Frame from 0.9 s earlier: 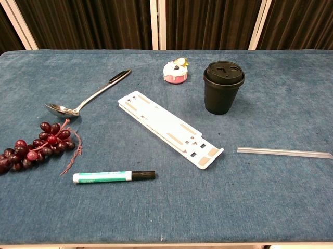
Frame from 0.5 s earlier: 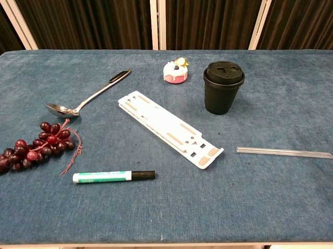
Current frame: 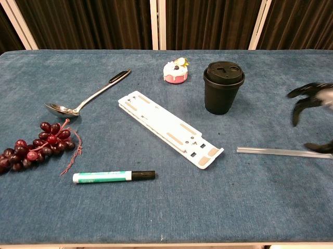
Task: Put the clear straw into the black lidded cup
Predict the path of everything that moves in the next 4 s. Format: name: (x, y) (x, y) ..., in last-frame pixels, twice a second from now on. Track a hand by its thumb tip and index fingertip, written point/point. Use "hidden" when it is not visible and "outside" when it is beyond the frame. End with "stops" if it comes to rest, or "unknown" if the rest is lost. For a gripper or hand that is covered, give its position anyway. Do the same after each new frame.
clear straw: (285, 153) (285, 153) (285, 153) (274, 130) (282, 25) (244, 6) (227, 18) (224, 27) (228, 35)
five-fingered robot hand: (305, 145)/(295, 125) (278, 156)/(273, 143) (277, 156)/(275, 147) (270, 133)/(269, 127) (281, 24)/(280, 23) (244, 7)/(243, 2) (226, 20)/(227, 14) (223, 30)/(224, 25) (228, 38)/(227, 34)

